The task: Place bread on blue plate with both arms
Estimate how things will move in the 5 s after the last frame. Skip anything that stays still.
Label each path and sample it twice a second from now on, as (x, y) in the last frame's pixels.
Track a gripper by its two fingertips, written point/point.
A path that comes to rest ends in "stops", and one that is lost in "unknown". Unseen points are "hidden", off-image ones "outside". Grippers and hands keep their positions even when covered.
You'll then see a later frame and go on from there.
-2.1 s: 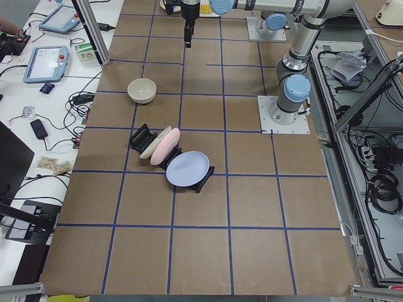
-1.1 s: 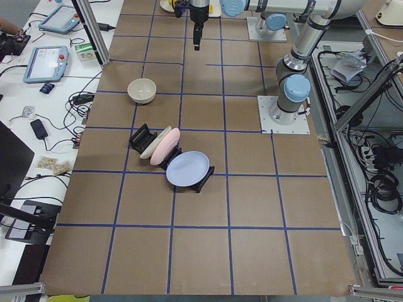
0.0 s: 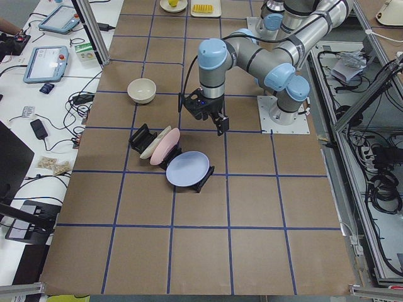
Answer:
blue plate: (188, 169) (188, 169) (188, 169) (188, 169) (188, 169) (188, 168) (188, 167) (188, 166) (198, 154) (211, 139) (206, 106)
yellow ridged bread: (203, 8) (203, 8) (203, 8) (203, 8) (203, 8) (202, 7) (201, 5) (200, 2) (197, 1) (193, 1) (193, 3)
robot's left gripper: (219, 135)/(206, 121) (214, 160)/(200, 146) (210, 173)/(197, 159) (208, 186)/(196, 171) (206, 190)/(196, 176) (204, 187)/(198, 179) (204, 185)/(199, 178) (200, 180)/(200, 180) (202, 174)/(202, 174) (220, 153)/(220, 153) (216, 115)/(216, 115)
robot's right gripper: outside outside outside (203, 4)/outside (203, 8)/(205, 2) (201, 13)/(203, 8) (202, 13)/(203, 10) (200, 7)/(200, 5) (193, 1)/(194, 0) (192, 4)/(192, 3) (192, 5)/(193, 5)

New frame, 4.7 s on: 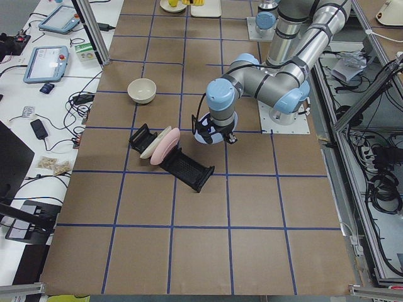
blue plate: (215, 126) (199, 92) (188, 69) (186, 67) (183, 65) stops
yellow ridged bread: (193, 1) (193, 4) (193, 7) (192, 13) (191, 19) (190, 26) (189, 36) (188, 49) (187, 57) (185, 61) (184, 65)
robot's left gripper: (225, 137)/(225, 137) (207, 100)/(207, 100) (189, 81)/(189, 81) (186, 73)/(186, 73) (187, 74)/(187, 74) (188, 73)/(188, 72) (185, 73)/(180, 61) (190, 68)/(188, 56) (195, 56)/(196, 44) (196, 54)/(199, 41) (195, 51)/(197, 38)
robot's right gripper: (192, 5)/(192, 4) (192, 6)/(193, 5) (192, 10)/(193, 9) (192, 15)/(193, 14) (191, 22)/(191, 21) (189, 30)/(190, 29) (186, 40)/(187, 39) (186, 54)/(187, 53) (186, 62)/(186, 61) (184, 65)/(184, 64) (181, 65)/(183, 60)

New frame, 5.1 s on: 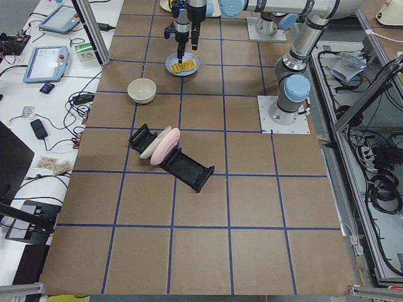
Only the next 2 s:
robot's right gripper: (180, 64)/(183, 58) (179, 50)/(181, 42) (181, 20)/(184, 13) (191, 3)/outside outside

